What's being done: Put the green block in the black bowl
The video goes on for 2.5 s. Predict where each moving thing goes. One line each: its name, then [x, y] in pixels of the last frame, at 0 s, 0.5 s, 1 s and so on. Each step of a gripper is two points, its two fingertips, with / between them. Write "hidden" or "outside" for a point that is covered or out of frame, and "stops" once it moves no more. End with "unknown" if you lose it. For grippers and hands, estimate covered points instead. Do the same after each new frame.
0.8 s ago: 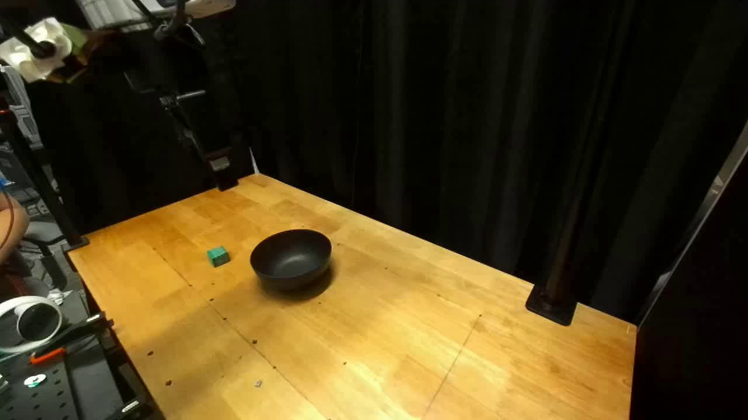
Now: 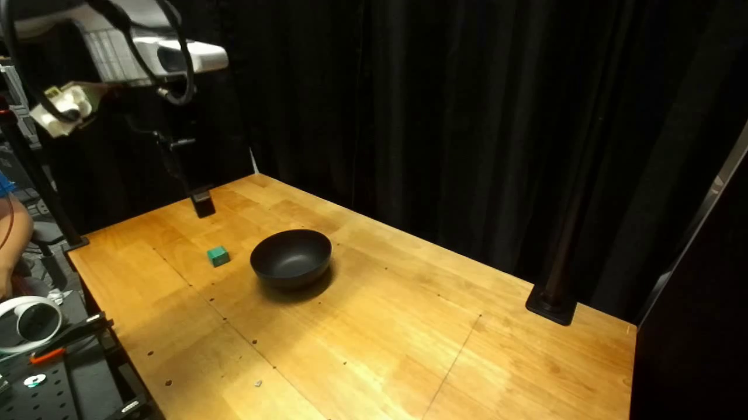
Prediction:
green block: [219, 255] [219, 255] [219, 255] [219, 255] [228, 253] [237, 251]
gripper: [209, 214]/[192, 197] [182, 230]/[166, 212] [191, 248]/[175, 230] [215, 264]/[198, 247] [224, 265]/[214, 255] [240, 257]/[233, 252]

